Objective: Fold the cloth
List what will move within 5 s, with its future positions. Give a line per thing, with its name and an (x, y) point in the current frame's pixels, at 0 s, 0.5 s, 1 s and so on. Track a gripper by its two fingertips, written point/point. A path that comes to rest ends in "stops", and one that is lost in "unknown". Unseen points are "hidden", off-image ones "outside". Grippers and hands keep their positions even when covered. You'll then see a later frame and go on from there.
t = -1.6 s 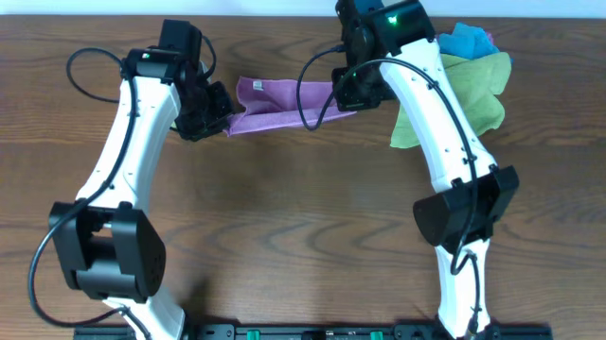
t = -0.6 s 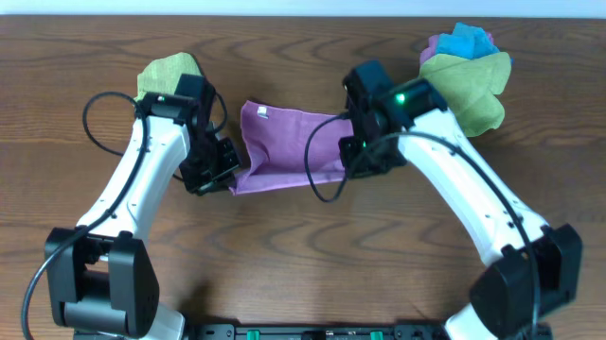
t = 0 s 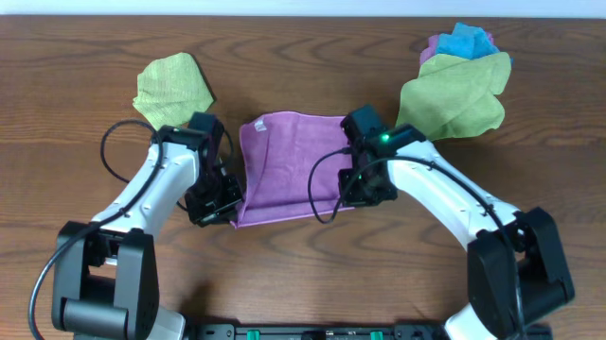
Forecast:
purple cloth: (294, 168) (292, 174) (291, 179) (291, 179) (291, 179) (291, 179) (291, 179) (291, 179) (293, 181) stops
robot's left gripper: (233, 222)/(234, 221) (224, 221)/(233, 218) (214, 222)/(238, 213) (201, 238)/(224, 226) (213, 253)/(248, 230) (215, 237)/(248, 216) (219, 226)/(250, 203) (233, 223)/(251, 208) (247, 226)/(248, 226) stops
robot's right gripper: (354, 203)/(354, 203) (344, 205)/(361, 205) (344, 207)/(374, 207) (356, 234)/(383, 237) (337, 229)/(369, 238) (328, 217)/(364, 229) (326, 217)/(362, 230) (324, 215)/(360, 229) (324, 216)/(360, 229) (329, 224)/(361, 237) (340, 230)/(340, 230)

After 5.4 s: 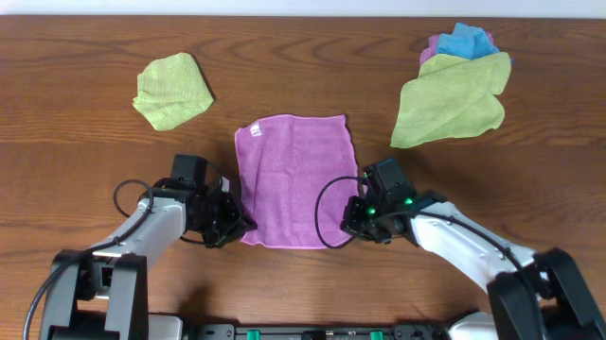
purple cloth: (296, 182) (294, 193) (295, 186) (295, 170) (296, 162) (296, 159) stops
robot's left gripper: (255, 227)/(256, 227) (248, 243)/(248, 242) (244, 224)/(245, 224) (234, 181)/(235, 181) (235, 158)/(235, 157) (238, 148)/(239, 147) (233, 145)/(235, 143) (213, 146)/(223, 129) (236, 133)/(236, 132) (249, 151)/(250, 151) (249, 156)/(249, 155)
robot's right gripper: (342, 227)/(342, 227) (348, 236)/(348, 236) (351, 223)/(351, 223) (352, 188)/(352, 188) (356, 162)/(356, 162) (356, 152)/(356, 152) (350, 142)/(358, 144) (347, 146)/(371, 152) (357, 153)/(386, 163) (356, 160)/(386, 175) (345, 161)/(372, 179)

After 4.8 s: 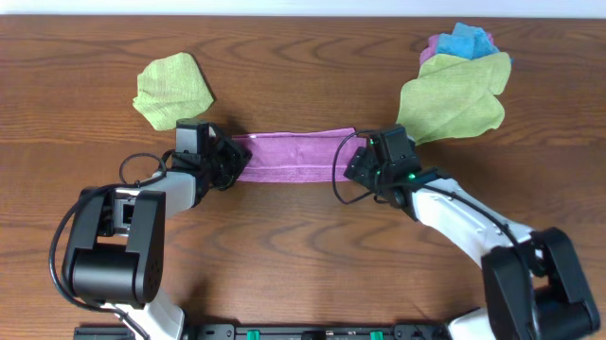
purple cloth: (297, 157) (297, 157) (294, 155) (284, 152) (270, 150) (261, 151) (258, 153) stops
robot's left gripper: (249, 155)/(249, 155) (249, 156)/(249, 155) (249, 156)/(249, 156) (249, 156)/(249, 156) (248, 154)/(249, 153) (235, 151)/(235, 150) (220, 132)/(220, 132) (191, 129)/(192, 129) (190, 129)/(190, 128) (174, 127)/(182, 116) (183, 147)/(194, 132)
robot's right gripper: (350, 163)/(379, 180) (342, 154)/(360, 167) (344, 152)/(344, 152) (302, 137)/(302, 137) (268, 132)/(268, 132) (251, 140)/(251, 140) (245, 147)/(245, 147) (234, 155)/(235, 155) (210, 160)/(244, 157) (233, 153)/(267, 143) (335, 177)/(374, 163)

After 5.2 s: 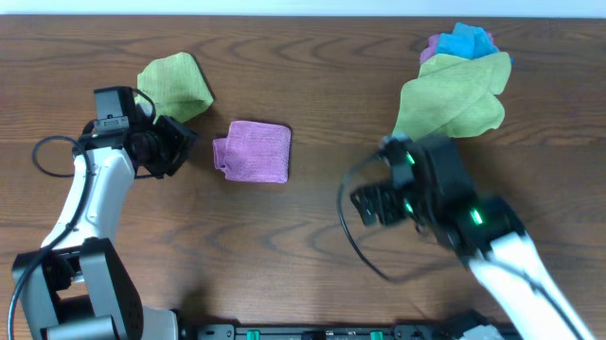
purple cloth: (254, 152) (254, 152) (254, 152) (254, 152) (255, 152) (258, 144) (239, 103) (209, 64) (187, 47) (181, 54) (182, 69)
robot's left gripper: (190, 153)/(201, 136) (198, 170)/(219, 137) (218, 190)/(239, 160) (220, 183)/(238, 153) (228, 182)/(246, 153) (249, 161)/(250, 160) (244, 101)/(245, 100) (176, 63)/(176, 62) (180, 52)/(180, 51) (168, 44)/(169, 43) (172, 70)/(173, 70)
robot's right gripper: (354, 200)/(395, 188) (375, 231)/(419, 227) stops

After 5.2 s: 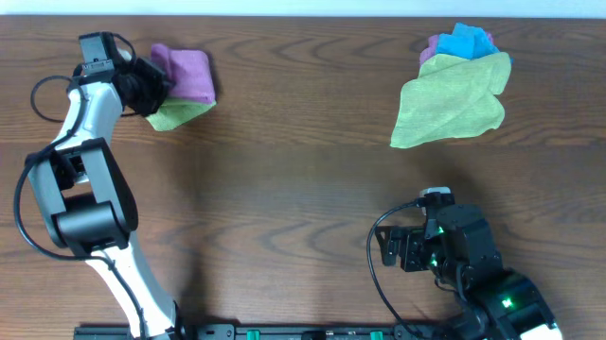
purple cloth: (182, 76) (179, 87) (176, 91) stops
robot's left gripper: (172, 88)/(172, 87) (163, 108)/(169, 97) (137, 119)/(151, 94) (112, 93)/(138, 61) (120, 84)/(156, 56) (133, 116)/(186, 108) (144, 227)/(196, 228) (149, 247)/(197, 247) (144, 249)/(193, 248) stops
robot's right gripper: (377, 230)/(421, 227) (377, 230)/(421, 227) (377, 230)/(421, 227) (377, 230)/(421, 227) (377, 230)/(421, 227) (377, 230)/(421, 227) (377, 231)/(421, 228) (377, 231)/(421, 228) (377, 231)/(421, 228) (382, 230)/(427, 229) (425, 229)/(472, 234)

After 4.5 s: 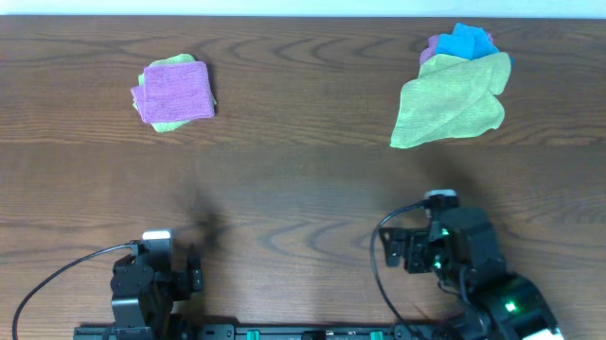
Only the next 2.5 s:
robot's right gripper: (382, 230)/(427, 229) (425, 229)/(472, 234) (429, 230)/(479, 232) stops

